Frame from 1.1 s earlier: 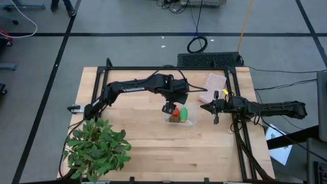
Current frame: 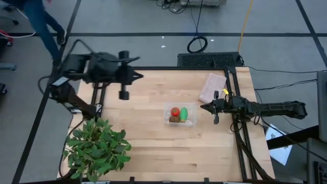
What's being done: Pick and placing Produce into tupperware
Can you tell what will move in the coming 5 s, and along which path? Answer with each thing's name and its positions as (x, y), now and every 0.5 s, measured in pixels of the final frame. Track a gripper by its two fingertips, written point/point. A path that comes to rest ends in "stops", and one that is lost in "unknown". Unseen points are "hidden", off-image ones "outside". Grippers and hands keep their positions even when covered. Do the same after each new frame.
robot's left gripper: (145, 76)/(145, 76) (130, 82)/(130, 82) (122, 88)/(122, 88) (115, 93)/(115, 93) (126, 106)/(126, 106) (129, 113)/(129, 113) (131, 115)/(131, 115) stops

